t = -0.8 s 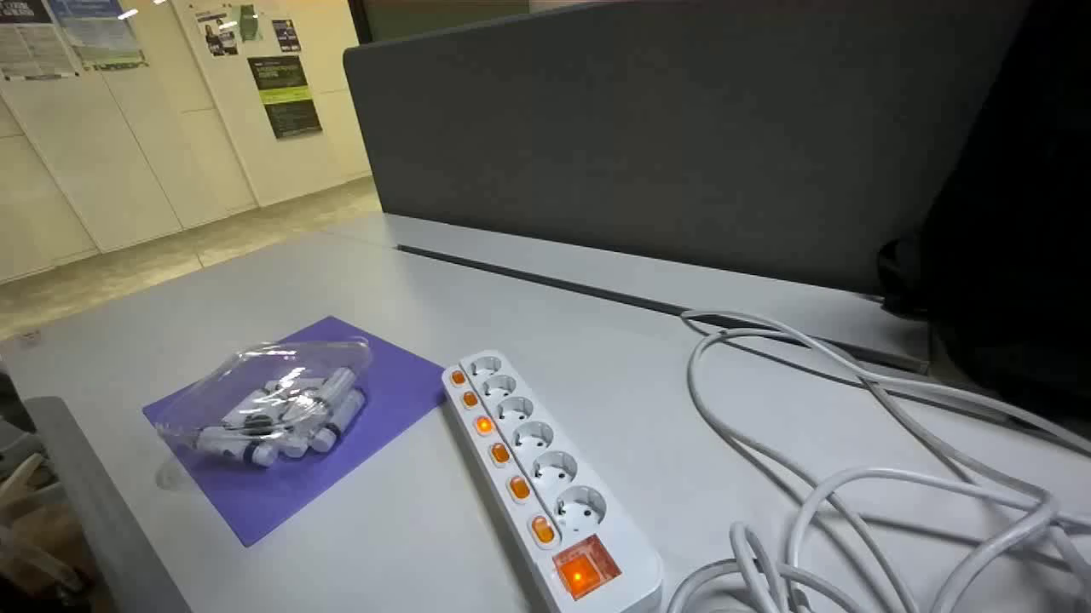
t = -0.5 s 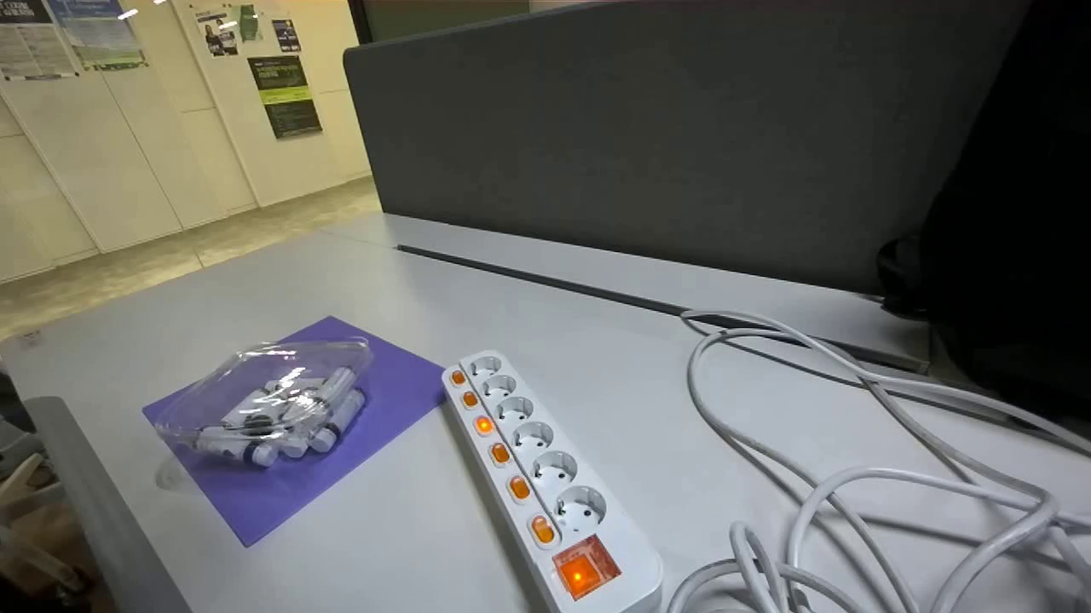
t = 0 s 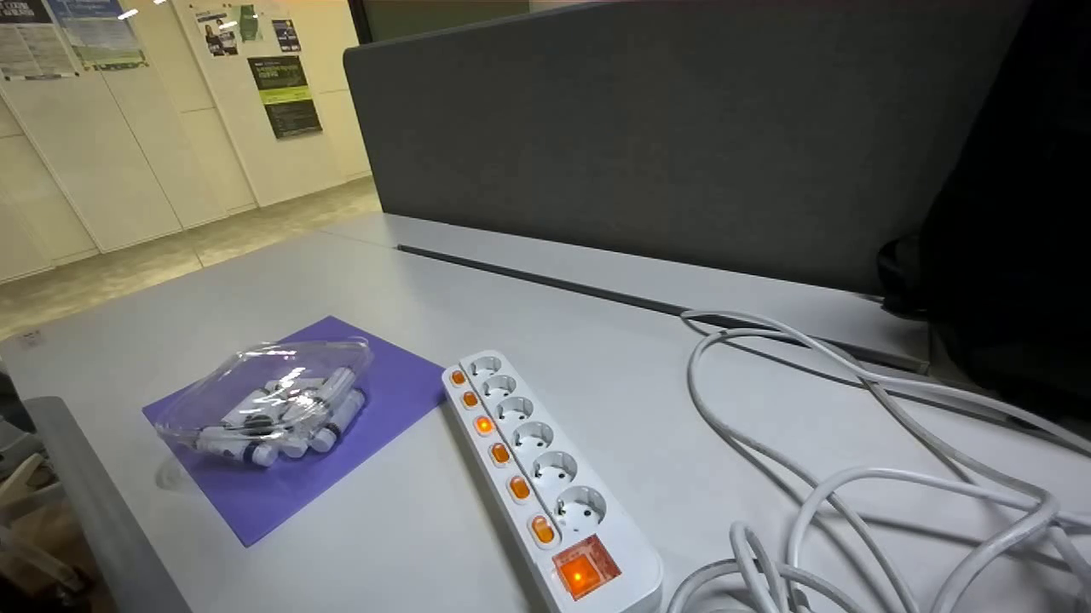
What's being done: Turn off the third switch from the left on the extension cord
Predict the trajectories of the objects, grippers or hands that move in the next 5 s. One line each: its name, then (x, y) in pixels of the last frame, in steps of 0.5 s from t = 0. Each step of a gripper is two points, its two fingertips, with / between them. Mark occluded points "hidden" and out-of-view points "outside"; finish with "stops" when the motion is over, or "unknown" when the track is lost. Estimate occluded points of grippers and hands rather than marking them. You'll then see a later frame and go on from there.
black two-finger gripper: outside outside (397, 140)/(488, 107) (435, 260)/(482, 259) (450, 334)/(474, 338) (459, 384)/(469, 386) (467, 406)/(476, 406) (472, 421)/(481, 421) (474, 427)/(483, 425) stops

